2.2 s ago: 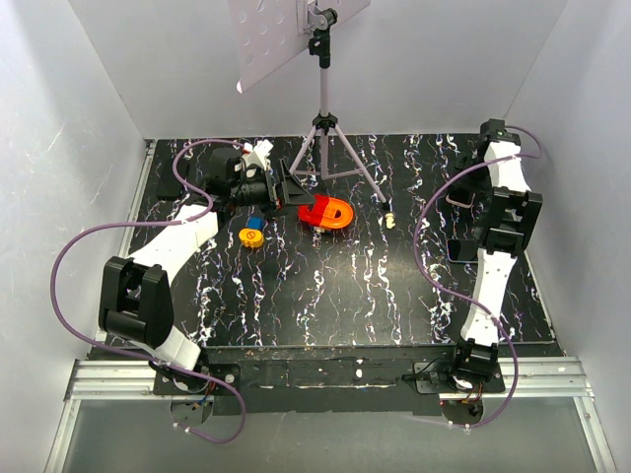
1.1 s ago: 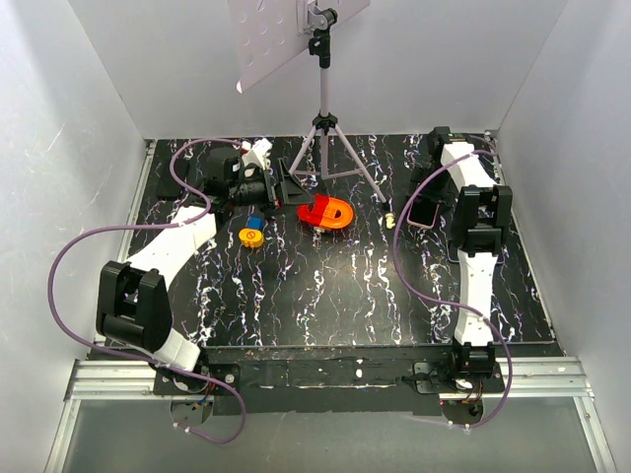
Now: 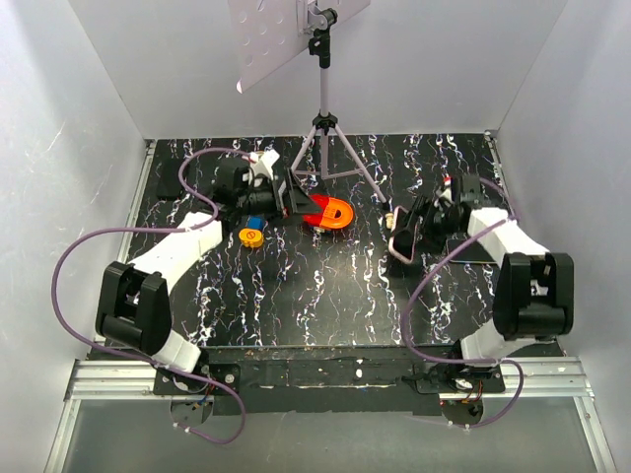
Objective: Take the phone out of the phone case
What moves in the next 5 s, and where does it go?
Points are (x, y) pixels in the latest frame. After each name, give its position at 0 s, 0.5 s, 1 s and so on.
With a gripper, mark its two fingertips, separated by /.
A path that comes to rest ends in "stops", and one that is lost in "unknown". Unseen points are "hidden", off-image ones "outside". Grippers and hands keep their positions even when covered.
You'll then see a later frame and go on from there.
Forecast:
pink phone case: (401, 235) (349, 259) (330, 266) (323, 271) (330, 268) (333, 261) (336, 261) (337, 266) (340, 265) (339, 262) (331, 261)
dark phone with purple edge: (401, 235) (349, 259) (330, 266) (323, 271) (330, 268) (333, 261) (336, 261) (337, 266) (340, 265) (339, 262) (331, 261)
robot's left gripper: (304, 221)/(322, 211) (311, 257)/(329, 242) (317, 262)/(335, 250) (325, 255)/(327, 254) (345, 247)/(347, 248) (354, 242)/(354, 243) (346, 244)/(349, 245) (346, 250)/(346, 251) (350, 247)/(350, 247) (349, 248)/(349, 247) (341, 244)/(339, 244)
robot's right gripper: (392, 234)/(409, 247) (342, 267)/(357, 272) (322, 275)/(338, 276) (315, 284)/(333, 281) (334, 297)/(346, 287) (330, 298)/(330, 298) (332, 297)/(332, 296) (335, 306)/(335, 305) (339, 308)/(339, 298) (337, 310)/(336, 308) (331, 313)/(331, 309)

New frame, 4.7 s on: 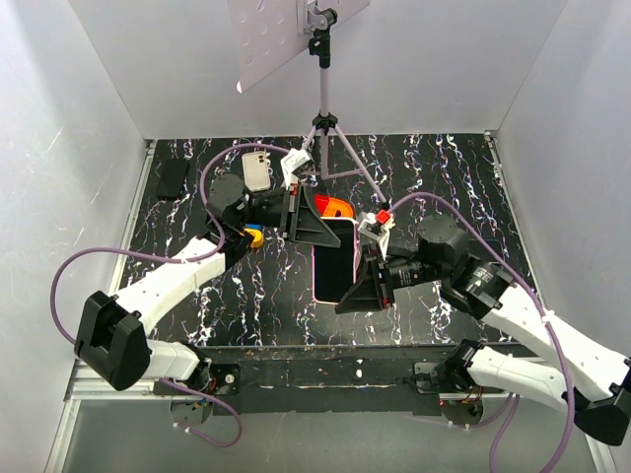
pink phone case: (334, 260) (334, 262) (338, 263) (341, 265) (333, 263) (335, 262) (325, 244) (324, 243) (320, 242) stops
dark phone with purple edge: (334, 260) (334, 262) (338, 263) (341, 265) (333, 263) (335, 262) (325, 244) (324, 243) (320, 242) stops
robot's left gripper: (344, 244)/(343, 244) (343, 245)/(341, 245) (354, 242)/(351, 241) (357, 244)/(356, 242) (352, 243)/(351, 240) (351, 244)/(351, 241) (337, 220)/(338, 219) (339, 219)/(340, 217) (335, 216)/(335, 215) stops
robot's right gripper: (334, 309)/(334, 306) (335, 313)/(335, 308) (338, 312)/(339, 306) (338, 316)/(339, 308) (331, 317)/(330, 308) (339, 272)/(339, 272) (344, 277)/(351, 267) (336, 288)/(335, 282) (330, 284)/(329, 279) (326, 281)/(325, 277) (323, 286)/(322, 282)

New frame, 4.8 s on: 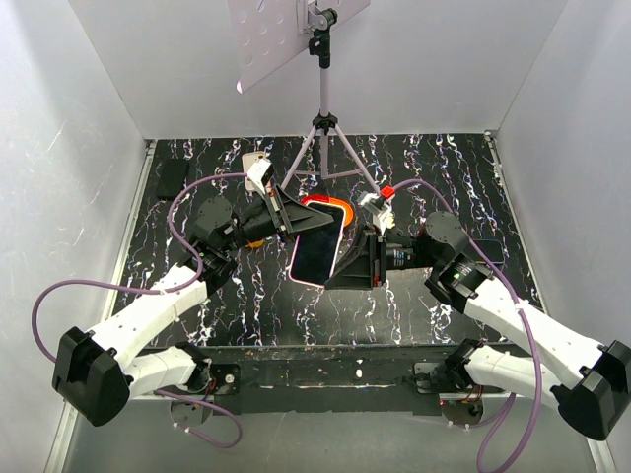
pink phone case: (317, 244) (317, 244) (317, 229) (317, 230) (315, 241) (314, 241) (315, 240) (319, 235) (325, 231) (330, 231) (330, 230)
dark phone with purple edge: (317, 244) (317, 244) (317, 229) (317, 230) (315, 241) (314, 241) (315, 240) (319, 235) (325, 231) (331, 231) (331, 230)
robot's left gripper: (332, 218)/(332, 216) (334, 219)/(334, 218) (330, 209)/(329, 207) (329, 214)/(330, 212) (324, 218)/(325, 217) (325, 218)/(326, 216) (327, 218)/(328, 217) (329, 217)/(331, 214) (295, 229)/(304, 230) (305, 245)/(310, 250) (306, 247)/(311, 252)
robot's right gripper: (324, 285)/(323, 281) (321, 289)/(321, 289) (320, 269)/(320, 269) (332, 280)/(344, 274) (337, 279)/(339, 278) (332, 274)/(333, 273) (327, 272)/(328, 272) (320, 262)/(320, 262) (328, 257)/(328, 257) (334, 258)/(334, 258) (335, 258)/(335, 258)

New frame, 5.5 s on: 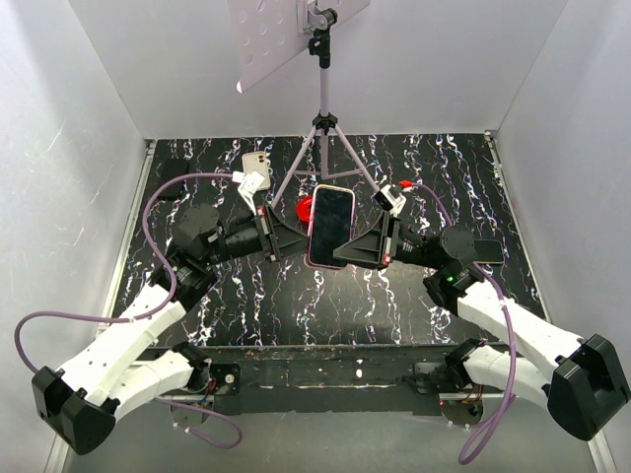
pink phone case: (329, 227) (258, 211) (230, 187) (234, 179) stops
dark phone with purple edge: (331, 227) (329, 258) (352, 265) (360, 261) (409, 258) (466, 285) (477, 273) stops
robot's left gripper: (318, 240)/(319, 240) (236, 229)/(238, 227) (222, 193)/(224, 191) (226, 186)/(228, 185) (210, 205)/(231, 185) (228, 197)/(253, 178) (235, 199)/(258, 179) (236, 200)/(259, 181) (178, 195)/(203, 177) (160, 182)/(191, 181) (161, 180)/(190, 182)
robot's right gripper: (332, 254)/(332, 254) (334, 283)/(334, 283) (352, 290)/(352, 290) (359, 284)/(359, 284) (393, 271)/(393, 271) (454, 280)/(454, 280) (462, 271)/(462, 271) (463, 257)/(471, 282) (419, 252)/(438, 265) (398, 267)/(413, 270) (386, 280)/(400, 283)

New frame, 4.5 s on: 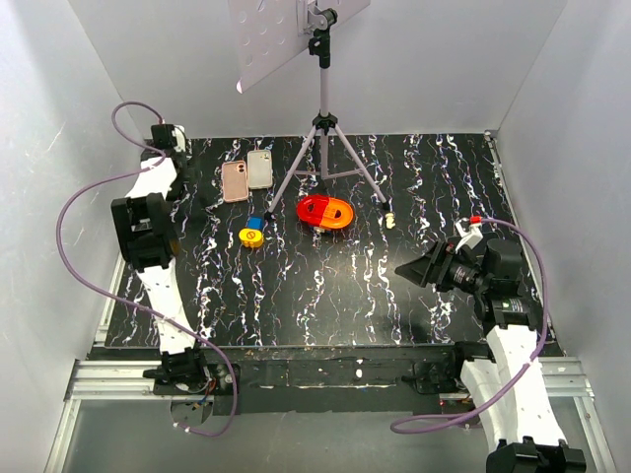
phone in black case: (173, 178) (173, 178) (173, 178) (173, 178) (177, 194) (186, 202) (187, 203) (190, 218) (230, 236) (295, 263) (310, 280)
robot's left gripper: (160, 183)/(191, 182) (161, 180)/(190, 182) (154, 180)/(184, 183) (154, 187)/(181, 185) (161, 202)/(185, 195) (168, 212)/(197, 204) (174, 209)/(194, 203) (179, 228)/(200, 215) (218, 241)/(242, 234) (285, 258)/(305, 273) (298, 274)/(315, 292)
robot's right gripper: (397, 268)/(413, 271) (385, 281)/(400, 283) (381, 285)/(396, 287) (381, 285)/(396, 288) (382, 285)/(398, 288) (383, 282)/(399, 286) (387, 284)/(404, 288) (392, 284)/(408, 290) (389, 280)/(405, 289) (369, 260)/(380, 272) (324, 256)/(334, 265)

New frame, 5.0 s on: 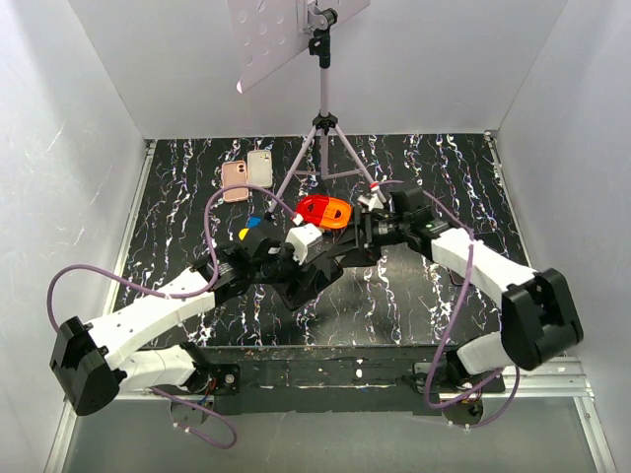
phone in black case: (310, 280) (314, 274) (333, 251) (337, 246) (341, 250) (342, 277) (331, 266) (328, 246) (325, 243) (324, 245) (321, 247)
robot's left gripper: (298, 274)/(315, 292) (293, 273)/(314, 295) (272, 256)/(305, 254) (319, 263)/(333, 253) (339, 243)/(340, 242) (343, 270)/(344, 270) (337, 252)/(339, 251) (334, 231)/(334, 229) (335, 229)/(334, 228) (332, 233)/(332, 233) (330, 234)/(329, 234)
robot's right gripper: (327, 254)/(337, 264) (315, 270)/(316, 271) (344, 241)/(344, 242) (353, 238)/(353, 239) (348, 242)/(349, 247) (345, 284)/(345, 283) (339, 289)/(339, 289) (329, 269)/(329, 268) (341, 282)/(344, 275) (344, 294)/(342, 285) (339, 290)/(339, 290)

